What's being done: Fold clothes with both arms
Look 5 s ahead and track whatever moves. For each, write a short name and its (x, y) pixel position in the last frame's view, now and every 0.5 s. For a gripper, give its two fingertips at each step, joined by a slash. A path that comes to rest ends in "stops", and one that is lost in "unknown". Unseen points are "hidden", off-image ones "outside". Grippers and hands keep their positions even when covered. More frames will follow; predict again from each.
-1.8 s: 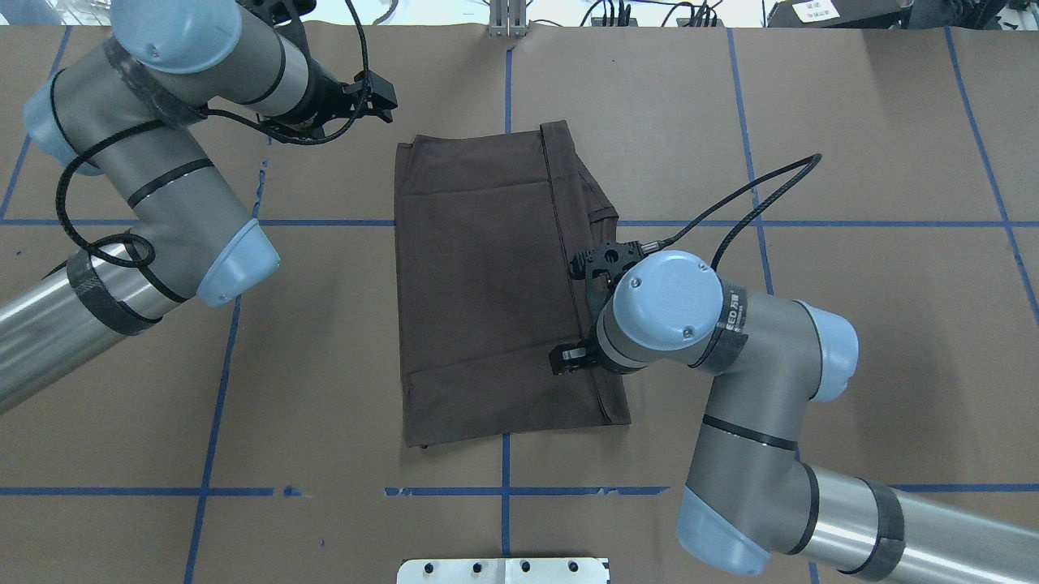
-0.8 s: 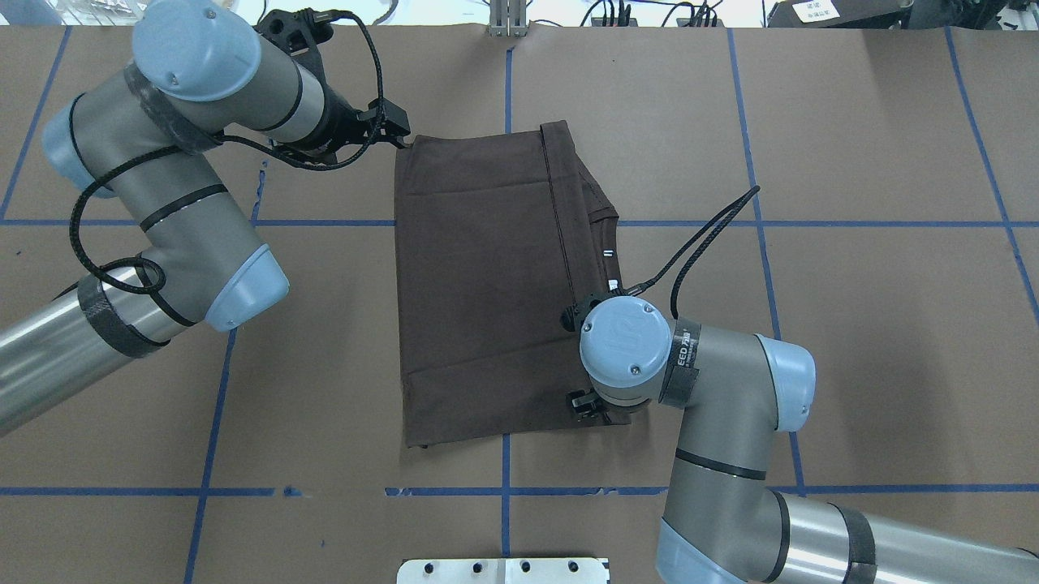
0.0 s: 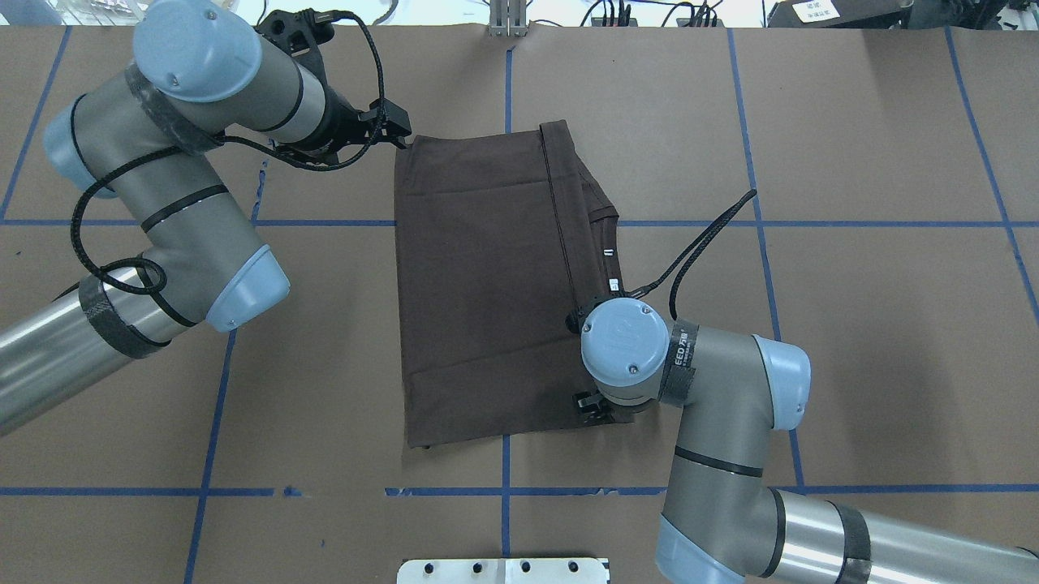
robot's right gripper: (604, 411)/(661, 389) (615, 398)/(672, 376) (639, 388)/(696, 367) (677, 375)/(737, 353) (617, 304)/(678, 285) (574, 260)/(632, 243) (574, 253)/(629, 237) (593, 244)/(647, 228) (608, 236)/(662, 219) (646, 218)/(700, 200) (651, 191)/(706, 173)

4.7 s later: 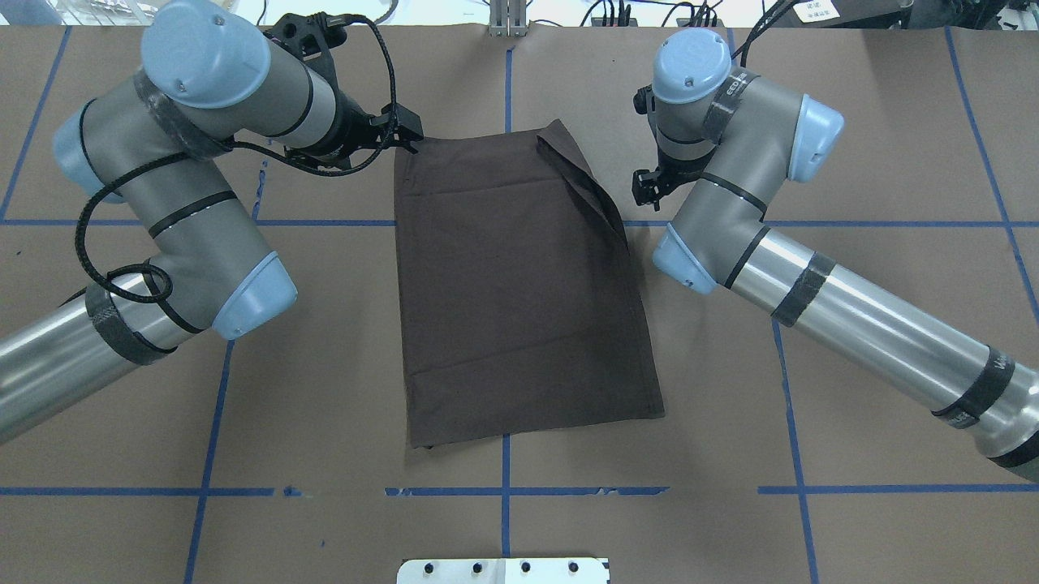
robot's left gripper: (354, 163)/(415, 147) (356, 159)/(419, 143) (318, 148)/(383, 132) (308, 140)/(373, 123) (299, 128)/(365, 112) (294, 122)/(360, 106) (295, 123)/(361, 107) (294, 125)/(360, 109) (281, 207)/(343, 181) (348, 336)/(404, 297) (399, 431)/(449, 388)
robot's right gripper: (657, 207)/(711, 189) (636, 186)/(690, 168) (602, 199)/(655, 183) (571, 206)/(624, 190) (575, 209)/(626, 194) (583, 210)/(633, 193) (625, 187)/(675, 170) (677, 147)/(728, 130) (636, 152)/(690, 142) (610, 222)/(668, 220) (610, 249)/(670, 251)

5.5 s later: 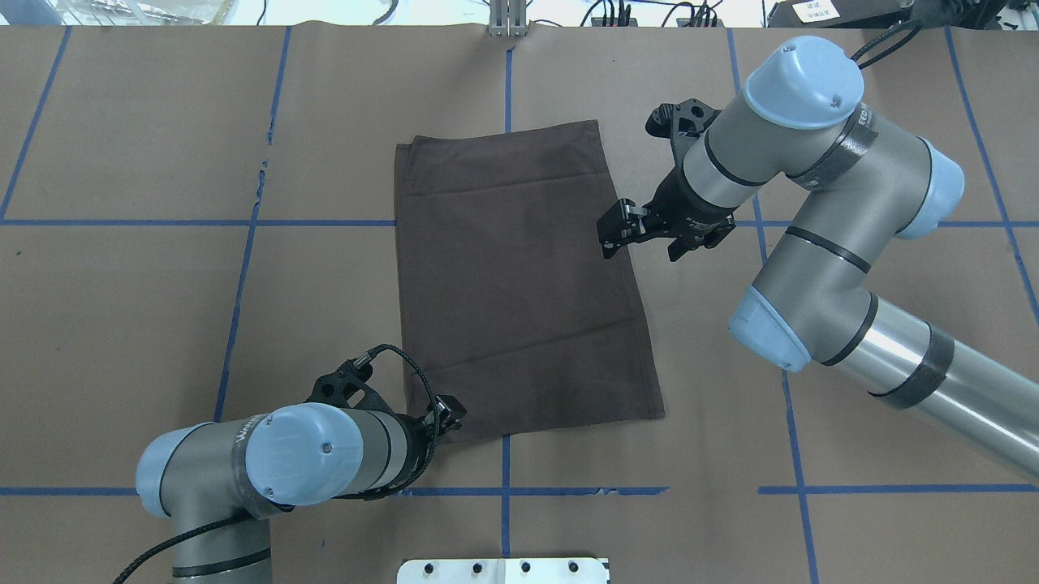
robot's left gripper: (413, 467)/(457, 423) (409, 461)/(450, 420) (415, 452)/(444, 423) (431, 441)/(432, 439) stops
robot's right gripper: (607, 254)/(667, 256) (605, 256)/(665, 258) (605, 257)/(665, 259) (606, 258)/(666, 260) (600, 278)/(662, 293) (583, 340)/(639, 370) (590, 381)/(645, 413) (591, 391)/(646, 421) (598, 390)/(652, 420) stops

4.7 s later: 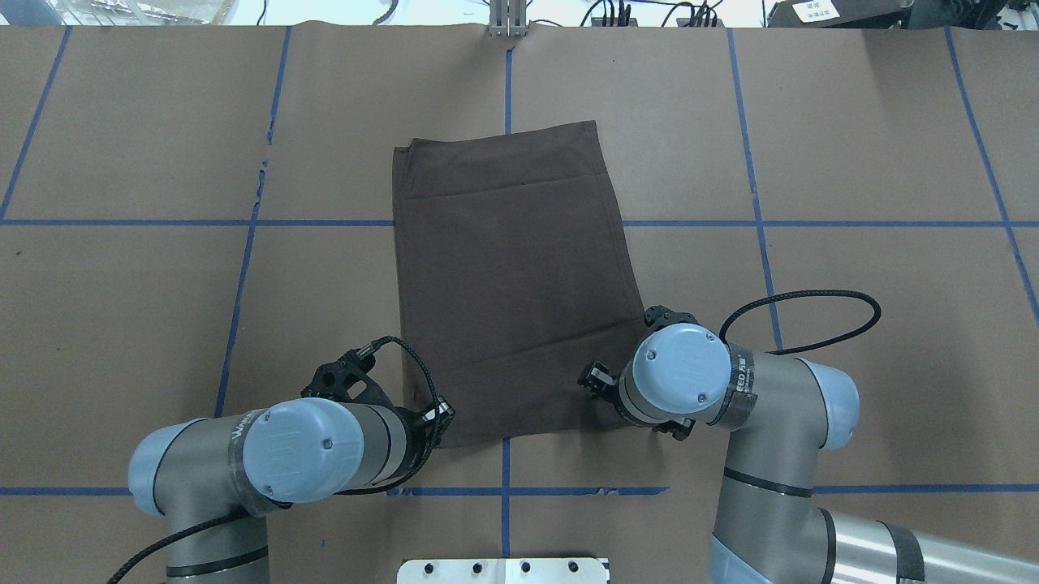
dark brown shirt: (519, 287) (521, 288) (522, 289) (523, 290) (520, 294) (516, 304) (516, 343) (514, 344) (514, 320) (516, 289) (511, 260)
robot's left gripper: (434, 438)/(436, 437) (434, 436)/(435, 435) (434, 434)/(435, 433) (433, 433)/(435, 432) (434, 431)/(435, 430) (433, 434)/(434, 433) (435, 487)/(436, 485) (437, 505)/(439, 504) (419, 388)/(421, 387) (419, 291)/(420, 290) (400, 173)/(408, 166)
robot's right gripper: (600, 393)/(654, 424) (603, 397)/(645, 421) (601, 398)/(641, 420) (611, 405)/(620, 410) (602, 399)/(605, 401) (590, 405)/(593, 406) (592, 459)/(595, 461) (596, 444)/(599, 446) (588, 335)/(591, 337) (571, 248)/(574, 250) (566, 163)/(577, 172)

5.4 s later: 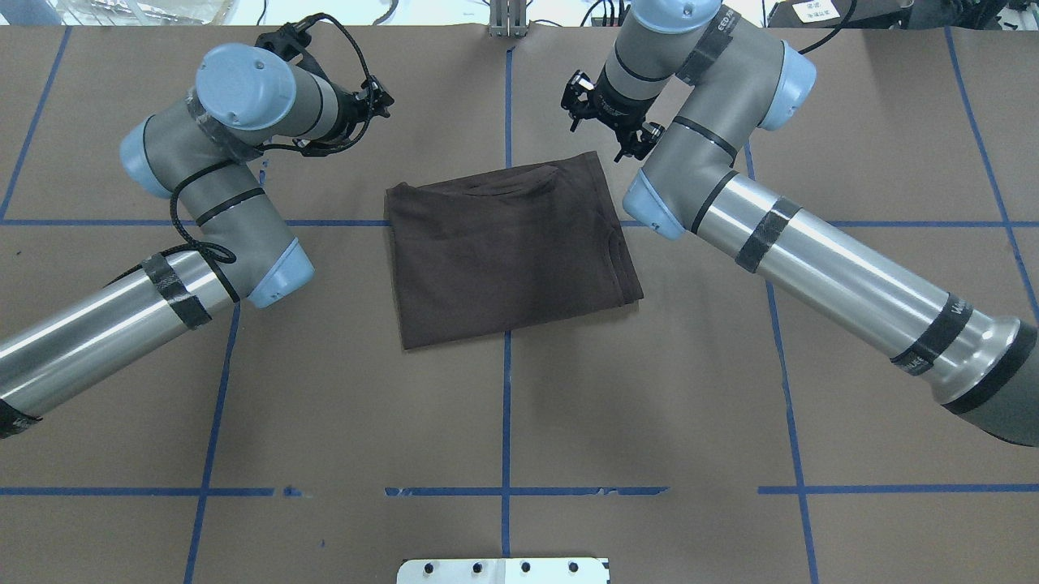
robot's left gripper: (354, 139)/(385, 115) (305, 136)/(352, 106) (100, 142)/(158, 132) outside outside outside outside outside outside outside outside
robot's right gripper: (578, 131)/(616, 157) (622, 104)/(673, 131) (830, 104)/(891, 112) outside outside outside outside outside outside stops

